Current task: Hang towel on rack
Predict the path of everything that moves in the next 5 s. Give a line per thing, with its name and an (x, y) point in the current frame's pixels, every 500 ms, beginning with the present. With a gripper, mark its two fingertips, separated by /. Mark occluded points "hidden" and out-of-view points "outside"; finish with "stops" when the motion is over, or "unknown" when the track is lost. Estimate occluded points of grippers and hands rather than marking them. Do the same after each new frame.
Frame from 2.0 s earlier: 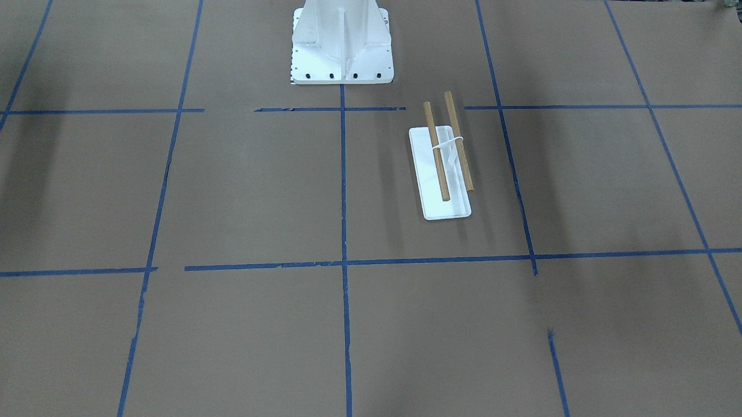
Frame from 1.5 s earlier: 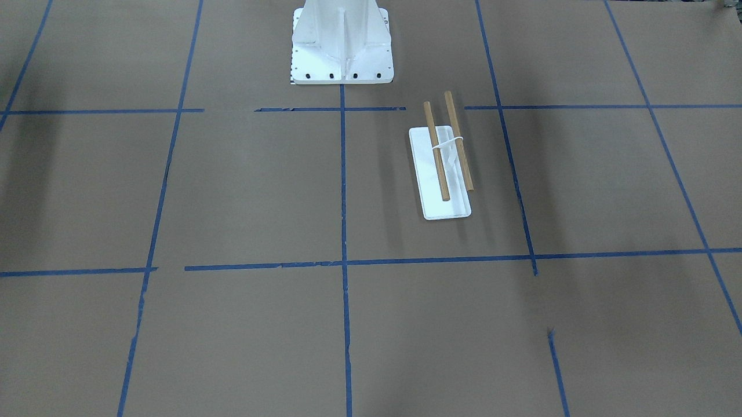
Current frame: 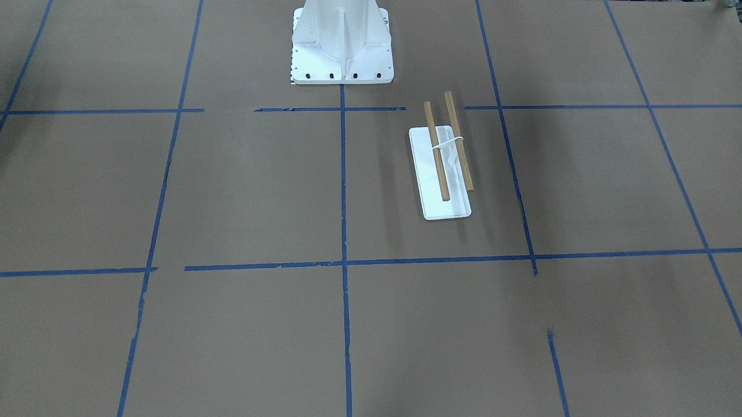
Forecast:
purple towel: hidden hidden hidden hidden hidden hidden hidden hidden hidden (169, 189) (208, 179)
robot's left gripper: outside outside outside outside outside outside outside outside outside/(727, 188) (687, 221)/(643, 206) (600, 214)/(568, 201)
robot's right gripper: outside outside outside outside outside outside outside outside outside (106, 167)/(102, 170) (248, 150)/(244, 153)

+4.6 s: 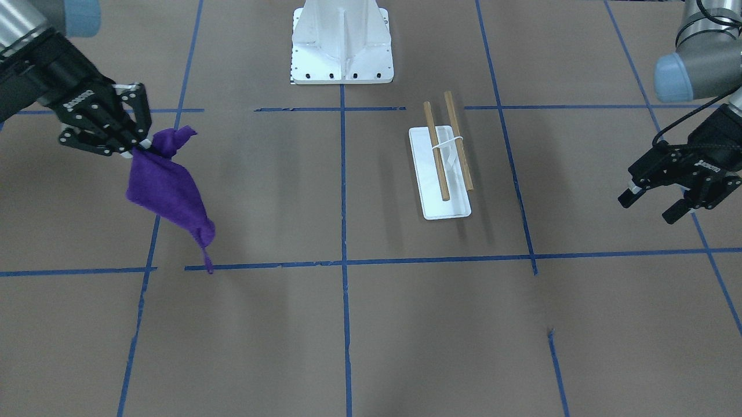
purple towel: (169, 189) (224, 175) (280, 162) (321, 149) (325, 141) (328, 133) (328, 133) (328, 133) (358, 179) (353, 187) (334, 166)
robot's left gripper: (663, 221)/(622, 206) (562, 209)/(533, 198) (428, 169)/(402, 164) (371, 153)/(343, 150) (359, 161)/(334, 163) (353, 162)/(327, 164) (340, 163)/(323, 165) (332, 165)/(331, 165) (333, 166)/(332, 166) (334, 166)/(333, 167) (340, 164)/(339, 164)
robot's right gripper: (154, 163)/(150, 165) (275, 145)/(271, 147) (307, 135)/(303, 137) (311, 124)/(307, 127) (317, 115)/(313, 118) (320, 109)/(317, 112) (320, 108)/(316, 111) (321, 107)/(317, 110) (323, 90)/(294, 111) (262, 61)/(218, 85) (193, 85)/(142, 98)

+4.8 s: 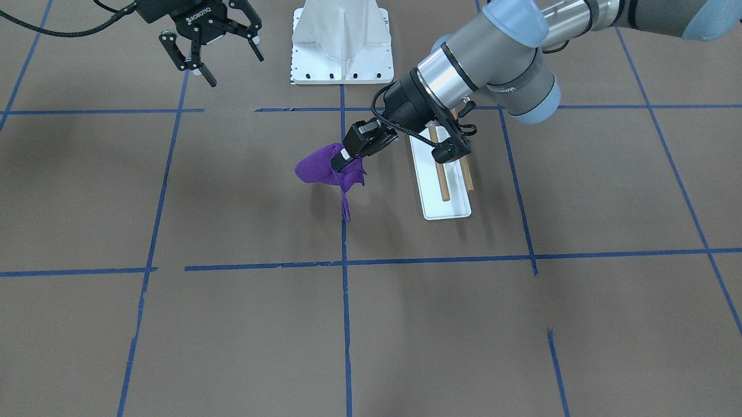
purple towel: (332, 169) (336, 163) (341, 156) (375, 152) (415, 149) (435, 154) (454, 161) (458, 165) (450, 167) (442, 169) (442, 169)
robot's left gripper: (338, 165)/(337, 165) (331, 156)/(330, 155) (332, 134)/(331, 133) (367, 107)/(365, 107) (435, 122)/(434, 122) (500, 148)/(499, 148) (519, 165)/(518, 165) (535, 171)/(532, 172) (546, 161)/(511, 166) (577, 164)/(534, 164) (648, 174)/(598, 167)
robot's right gripper: (222, 76)/(174, 92) (159, 93)/(104, 102) (89, 97)/(27, 102) (1, 109)/outside outside outside outside outside outside outside outside

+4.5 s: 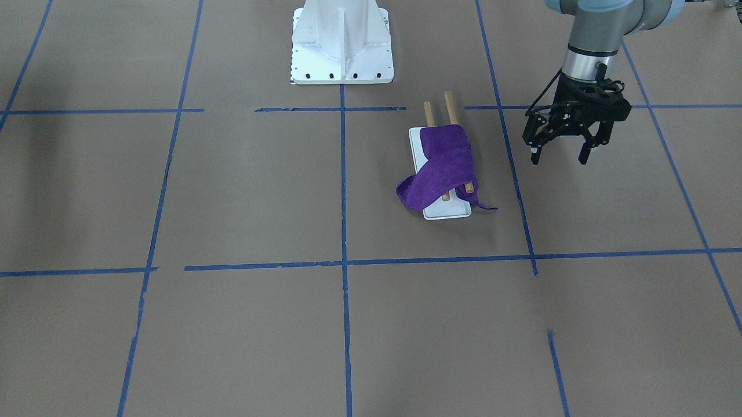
robot's left gripper: (578, 164)/(534, 163) (649, 174)/(600, 167) outside/(713, 169) outside outside stops

